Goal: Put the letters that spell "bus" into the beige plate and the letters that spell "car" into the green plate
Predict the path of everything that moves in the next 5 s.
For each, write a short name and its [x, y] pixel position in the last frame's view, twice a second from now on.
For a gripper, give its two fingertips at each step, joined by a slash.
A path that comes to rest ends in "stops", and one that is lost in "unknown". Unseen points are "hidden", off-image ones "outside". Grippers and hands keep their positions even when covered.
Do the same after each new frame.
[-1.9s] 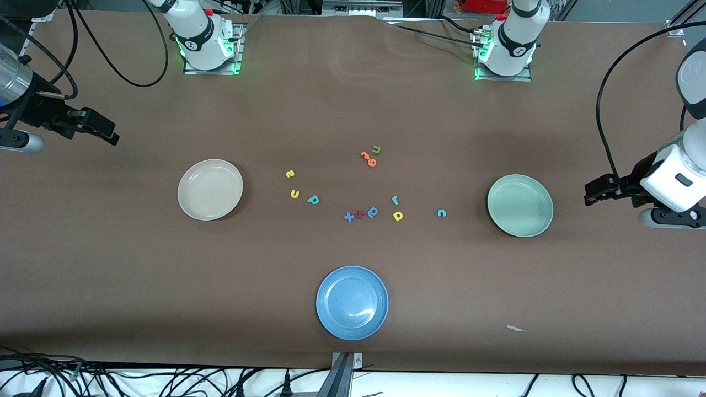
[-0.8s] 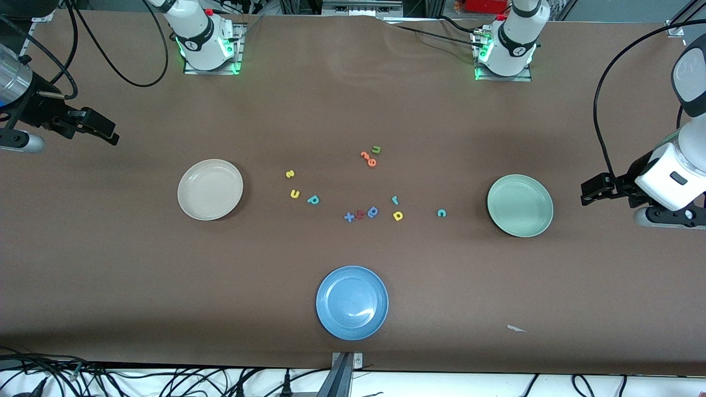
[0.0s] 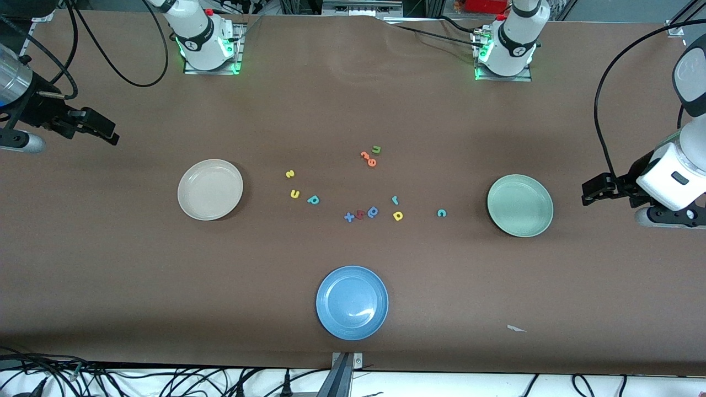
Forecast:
robot's right gripper: [75, 136]/[115, 141] [75, 136]/[115, 141] [75, 136]/[115, 141] [75, 136]/[115, 141] [75, 136]/[115, 141] [75, 136]/[115, 141] [75, 136]/[115, 141] [75, 136]/[115, 141] [75, 136]/[115, 141] [80, 136]/[121, 141] [155, 158]/[192, 157]

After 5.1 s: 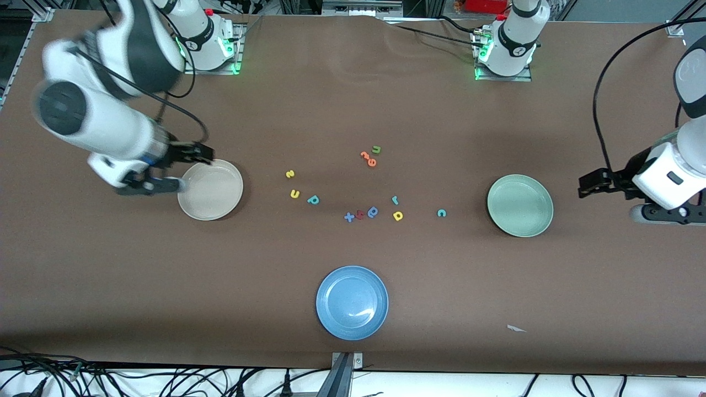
robot's left gripper: [581, 193]/[624, 195] [511, 194]/[546, 190] [460, 211]/[491, 205] [433, 207]/[460, 202] [431, 205]/[454, 202] [433, 208]/[453, 206] [432, 210]/[452, 208] [433, 212]/[449, 210] [435, 213]/[448, 212] [438, 214]/[447, 213] [450, 225]/[458, 223]
robot's right gripper: [169, 163]/[206, 161] [232, 192]/[262, 187] [265, 197]/[286, 192] [284, 190]/[304, 185] [282, 193]/[301, 188] [285, 195]/[301, 191] [290, 195]/[304, 190] [291, 195]/[303, 191] [292, 196]/[301, 193] [267, 198]/[276, 196] [200, 182]/[210, 178]

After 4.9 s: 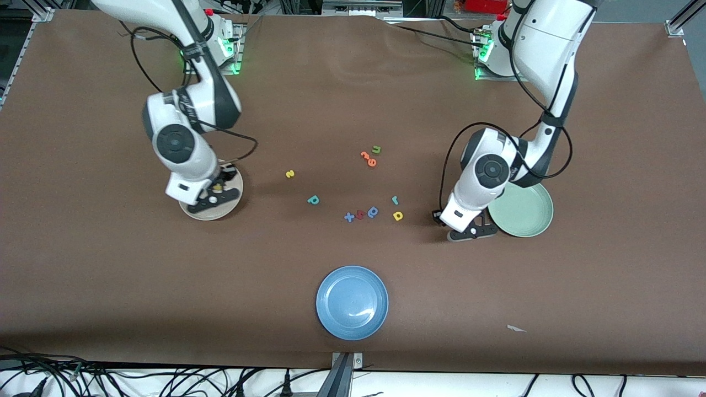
yellow letter s: [290, 173] [290, 173] [290, 173] [290, 173] hidden hidden hidden hidden hidden [215, 195] hidden
robot's left gripper: [444, 223]/[453, 222] [492, 215]/[501, 214] [512, 208]/[524, 208] [491, 209]/[520, 207] [442, 217]/[469, 208] [404, 226]/[426, 211] [391, 220]/[411, 201] [394, 220]/[410, 205] [391, 224]/[406, 209] [390, 223]/[403, 211] [393, 221]/[399, 215]
robot's right gripper: [210, 186]/[219, 183] [196, 177]/[205, 174] [194, 176]/[215, 170] [248, 166]/[269, 166] [272, 172]/[290, 174] [279, 174]/[295, 178] [283, 172]/[297, 176] [288, 174]/[295, 176] [263, 177]/[271, 179] [207, 190]/[216, 190] [223, 184]/[251, 187]

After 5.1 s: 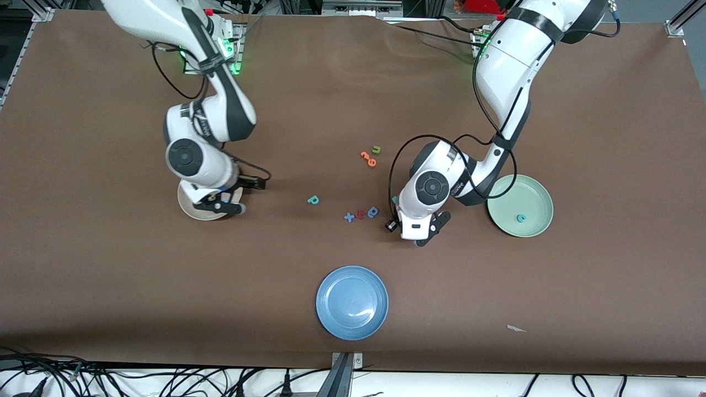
teal letter b: [313, 200] hidden hidden hidden hidden hidden hidden hidden [224, 179] stops
robot's left gripper: [395, 222]/[401, 216] [441, 217]/[449, 212] [490, 211]/[499, 208] [509, 205]/[518, 204] [501, 206]/[527, 202] [445, 208]/[472, 199] [403, 208]/[422, 199] [394, 207]/[411, 199] [388, 205]/[404, 197] [388, 205]/[403, 198] [393, 203]/[398, 200]
robot's right gripper: [231, 182]/[260, 187] [283, 184]/[305, 199] [304, 189]/[320, 200] [307, 195]/[320, 204] [312, 198]/[319, 203] [299, 202]/[306, 206] [241, 199]/[250, 201] [203, 187]/[214, 187] [192, 189]/[221, 188] [154, 190]/[191, 186] [98, 198]/[142, 196]

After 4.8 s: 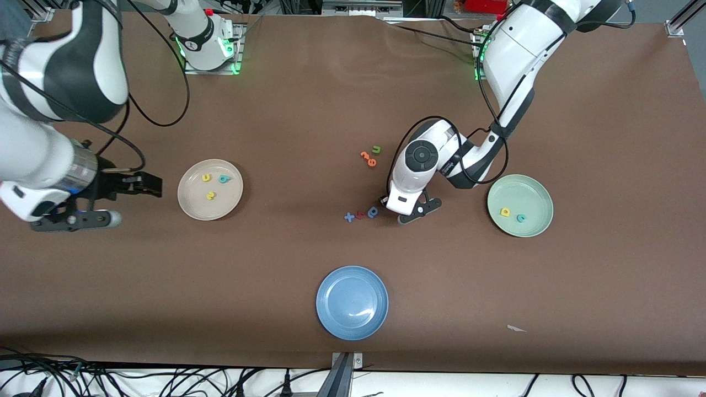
robot's left gripper: [391, 203]/[400, 200] [406, 212]/[409, 211] [500, 209]/[503, 208] [518, 204]/[523, 203] [519, 211]/[543, 207] [557, 223]/[591, 215] [570, 219]/[606, 211] [580, 219]/[618, 215] [579, 217]/[619, 215] [573, 218]/[610, 216] [579, 214]/[617, 213]
robot's right gripper: [115, 196]/[157, 193] [83, 182]/[127, 180] [83, 151]/[125, 151] [81, 136]/[123, 138] stops

